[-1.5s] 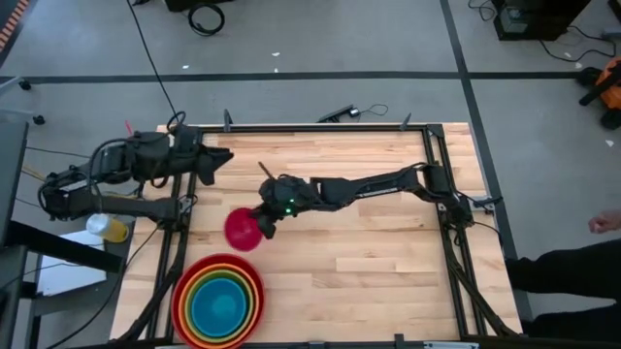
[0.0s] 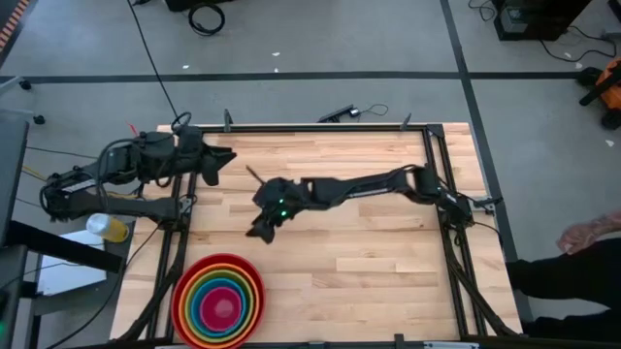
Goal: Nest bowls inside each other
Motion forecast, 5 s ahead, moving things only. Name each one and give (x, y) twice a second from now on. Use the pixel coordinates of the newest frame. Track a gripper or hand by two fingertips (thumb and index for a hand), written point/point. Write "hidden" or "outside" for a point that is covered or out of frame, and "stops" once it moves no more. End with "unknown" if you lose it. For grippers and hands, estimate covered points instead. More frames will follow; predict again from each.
human hand: (566, 251)/(559, 247) (563, 246)/(555, 243) (567, 240)/(559, 238) (583, 237)/(576, 234) (593, 235)/(587, 232) (592, 235)/(586, 232) (587, 235)/(581, 232) (587, 239)/(580, 237) (604, 254)/(599, 256) outside outside
robot's left gripper: (231, 149)/(235, 153) (257, 153)/(259, 159) (257, 159)/(261, 165) (243, 162)/(245, 167) (247, 183)/(247, 183) (240, 183)/(240, 184) (240, 187)/(240, 187) (242, 202)/(242, 203) stops
robot's right gripper: (245, 238)/(251, 228) (294, 183)/(300, 172) (357, 184)/(358, 181) (393, 182)/(393, 182) (390, 205)/(390, 205) (395, 207)/(395, 207) (395, 212)/(395, 212) (389, 218)/(389, 218) stops

